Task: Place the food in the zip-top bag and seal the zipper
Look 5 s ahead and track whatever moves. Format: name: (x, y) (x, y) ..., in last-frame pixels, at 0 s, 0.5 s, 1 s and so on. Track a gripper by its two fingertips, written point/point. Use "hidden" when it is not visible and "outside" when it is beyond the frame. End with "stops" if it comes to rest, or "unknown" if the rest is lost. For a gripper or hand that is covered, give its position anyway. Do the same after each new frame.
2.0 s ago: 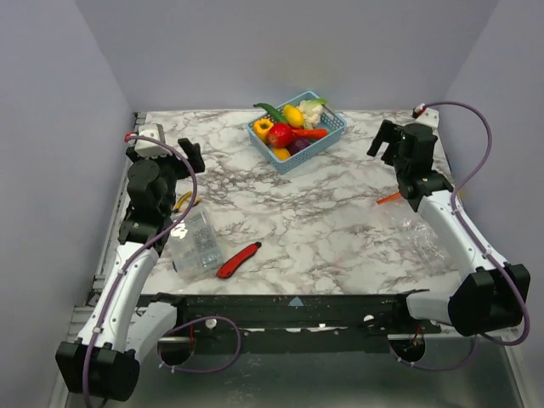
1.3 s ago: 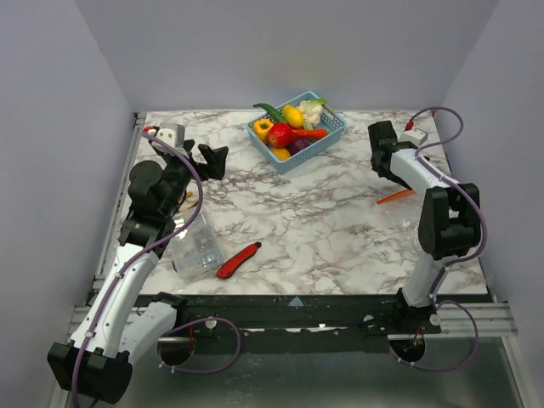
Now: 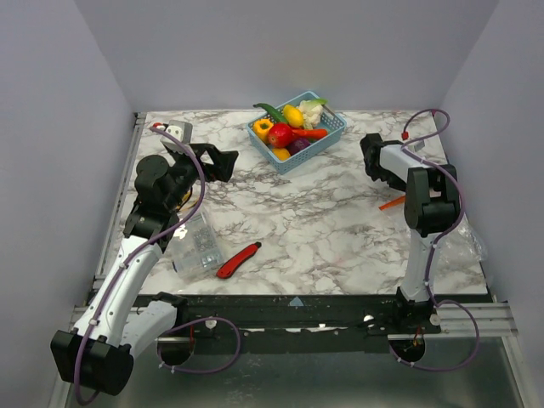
clear zip-top bag with orange zipper: (436, 230) (436, 231) (422, 225) (405, 213) (395, 198) (385, 193) (378, 192) (372, 198) (375, 195) (394, 192) (394, 187)
robot's left gripper: (208, 144)/(237, 151) (210, 145)/(238, 151) (212, 146)/(239, 152) (218, 147)/(243, 152) (271, 172)/(290, 176) (338, 184)/(355, 184) (352, 178)/(358, 178) (337, 182)/(337, 182) (325, 175)/(340, 177) (271, 118)/(287, 112) (269, 100)/(279, 88)
robot's right gripper: (415, 190)/(420, 192) (411, 194)/(420, 197) (406, 199)/(406, 199) (379, 178)/(379, 178) (370, 178)/(370, 178) (365, 173)/(365, 173) (367, 173)/(367, 173) (402, 169)/(402, 169) (394, 174)/(394, 174) (390, 170)/(390, 170) (389, 164)/(389, 164)

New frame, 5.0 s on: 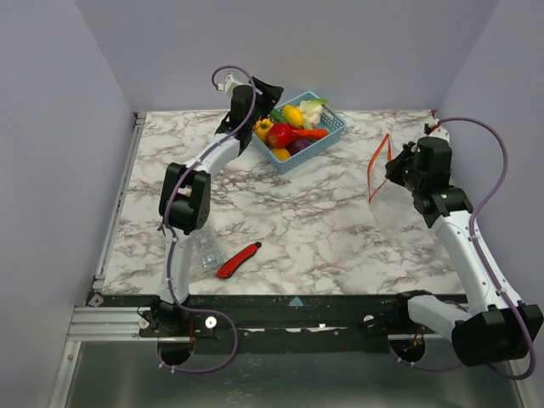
blue plastic basket: (297, 133) (297, 133) (297, 133) (297, 133) (296, 136) (295, 144) (293, 152) (292, 157) stops
green cucumber: (271, 112) (271, 112) (271, 112) (271, 112) (270, 116) (268, 126) (266, 136) (264, 142) stops
red tomato: (280, 135) (280, 135) (280, 135) (280, 135) (280, 139) (279, 149) (278, 158) (278, 164) stops
yellow bell pepper: (264, 129) (264, 129) (264, 129) (264, 129) (263, 133) (262, 143) (260, 153) (259, 159) stops
yellow lemon: (292, 116) (292, 116) (292, 116) (292, 116) (292, 119) (290, 127) (289, 136) (288, 141) stops
white cauliflower with green leaf: (311, 112) (311, 112) (311, 112) (311, 112) (310, 115) (308, 123) (306, 131) (305, 135) stops
orange carrot: (309, 133) (309, 133) (309, 133) (309, 133) (308, 137) (308, 145) (307, 152) (307, 157) stops
purple onion: (299, 146) (299, 146) (299, 146) (299, 146) (299, 150) (299, 158) (299, 167) (299, 173) stops
yellow-orange fruit: (280, 153) (280, 153) (280, 153) (280, 153) (280, 157) (281, 167) (282, 177) (282, 183) stops
robot's left gripper: (269, 100)/(278, 88) (260, 120)/(271, 110) (245, 125)/(255, 115) (255, 142)/(259, 133) (258, 146)/(260, 139) (259, 148)/(259, 146) (260, 173)/(261, 171) (238, 162)/(249, 149) (246, 131)/(254, 115) (247, 135)/(253, 118) (259, 146)/(265, 130)

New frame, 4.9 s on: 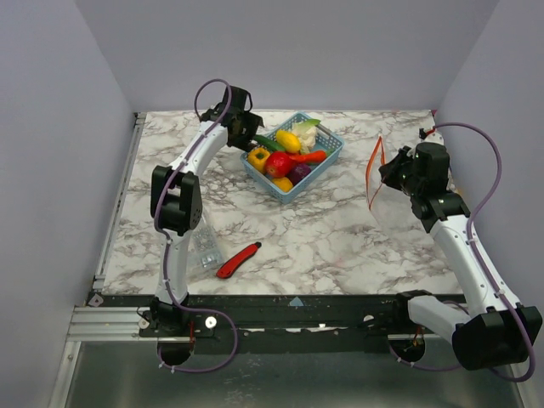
clear zip-top bag with orange zipper: (394, 189) (394, 189) (394, 189) (394, 189) (394, 190) (387, 190) (380, 189) (374, 189) (369, 190) (367, 190) (362, 191)
green cucumber: (264, 142) (268, 139) (268, 139) (268, 141) (263, 130) (289, 150) (326, 202) (349, 215) (347, 196) (346, 189) (343, 187)
robot's left gripper: (255, 144)/(261, 128) (265, 145)/(270, 132) (264, 144)/(269, 132) (268, 146)/(271, 141) (260, 132)/(264, 127) (282, 133)/(287, 130) (342, 215)/(345, 215) (363, 219)/(366, 214) (355, 195)/(358, 190) (354, 186)/(359, 177) (349, 183)/(352, 180)
robot's right gripper: (382, 168)/(382, 168) (383, 168)/(383, 168) (383, 167)/(383, 167) (383, 167)/(383, 167) (385, 168)/(385, 168) (372, 174)/(372, 174) (366, 172)/(366, 172) (361, 174)/(361, 174) (357, 175)/(357, 175) stops

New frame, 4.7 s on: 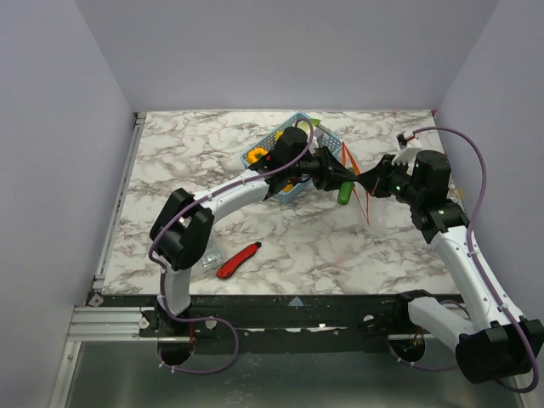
clear zip-top bag with orange zipper: (366, 190) (359, 191) (351, 193) (349, 196) (351, 193) (370, 188) (390, 199) (387, 194) stops
green cucumber: (346, 188) (341, 186) (337, 184) (337, 181) (342, 177) (367, 182) (393, 190) stops
robot's left gripper: (355, 182)/(357, 179) (348, 181)/(350, 177) (341, 185)/(347, 176) (333, 192)/(346, 174) (339, 186)/(354, 171) (306, 173)/(323, 172) (285, 178)/(303, 178) (268, 153)/(295, 155) (266, 158)/(290, 163) (270, 161)/(286, 164) (275, 152)/(293, 155)
robot's right gripper: (356, 177)/(356, 177) (357, 176)/(357, 176) (355, 177)/(355, 177) (353, 178)/(353, 178) (354, 173)/(354, 173) (390, 159)/(390, 159) (374, 181)/(374, 181) (373, 174)/(373, 174) stops

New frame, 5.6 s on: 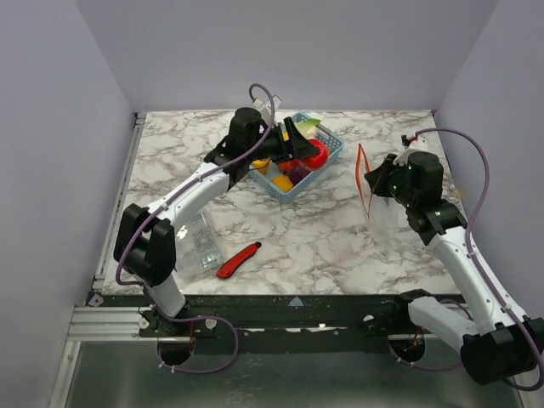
clear zip-top bag with orange zipper: (380, 194) (376, 194) (368, 195) (351, 192) stops
green cucumber: (387, 187) (382, 187) (370, 186) (339, 172) (330, 177) (335, 181) (337, 183) stops
red tomato: (314, 154) (313, 160) (345, 171) (345, 186) (337, 185) (319, 174) (292, 166) (277, 164) stops
robot's left gripper: (305, 154)/(318, 151) (297, 164)/(309, 160) (352, 168)/(357, 167) (339, 184)/(348, 182) (328, 182)/(342, 182) (311, 172)/(323, 170) (274, 148)/(292, 146) (262, 163)/(287, 161) (323, 155)/(335, 153) (341, 172)/(348, 169) (355, 171)/(357, 170)
robot's right gripper: (367, 174)/(367, 174) (364, 174)/(364, 174) (358, 175)/(358, 175) (365, 167)/(365, 167) (353, 169)/(353, 169) (354, 169)/(354, 169) (356, 171)/(356, 171) (356, 171)/(356, 171) (354, 170)/(354, 170) (356, 171)/(356, 171) (358, 172)/(358, 172)

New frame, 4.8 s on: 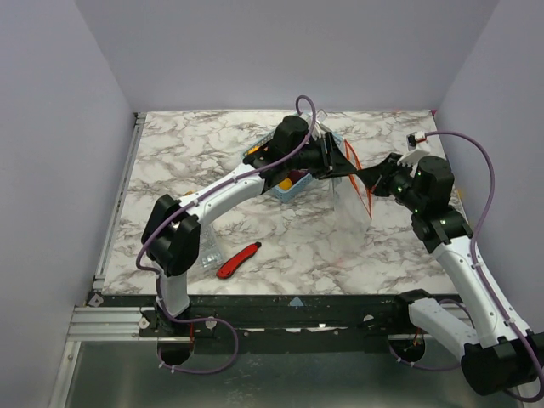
clear zip-top bag with orange zipper: (351, 194) (350, 193) (355, 190) (362, 186) (382, 191) (375, 195) stops
green cucumber: (337, 185) (339, 185) (335, 186) (346, 189) (389, 219) (397, 216) stops
red tomato: (278, 165) (278, 165) (278, 165) (278, 165) (278, 165) (278, 165) (278, 165) (278, 165) (276, 164) (276, 159) (334, 163)
robot's left gripper: (349, 173)/(356, 170) (354, 172)/(355, 172) (353, 174)/(353, 174) (367, 159)/(367, 159) (358, 177)/(358, 177) (330, 189)/(337, 186) (288, 169)/(311, 170) (262, 143)/(289, 149) (266, 163)/(287, 168) (268, 160)/(286, 163) (329, 168)/(339, 165)
robot's right gripper: (357, 171)/(357, 171) (359, 172)/(359, 172) (369, 169)/(369, 169) (407, 161)/(407, 161) (405, 162)/(405, 162) (372, 170)/(372, 170) (368, 171)/(368, 171) stops

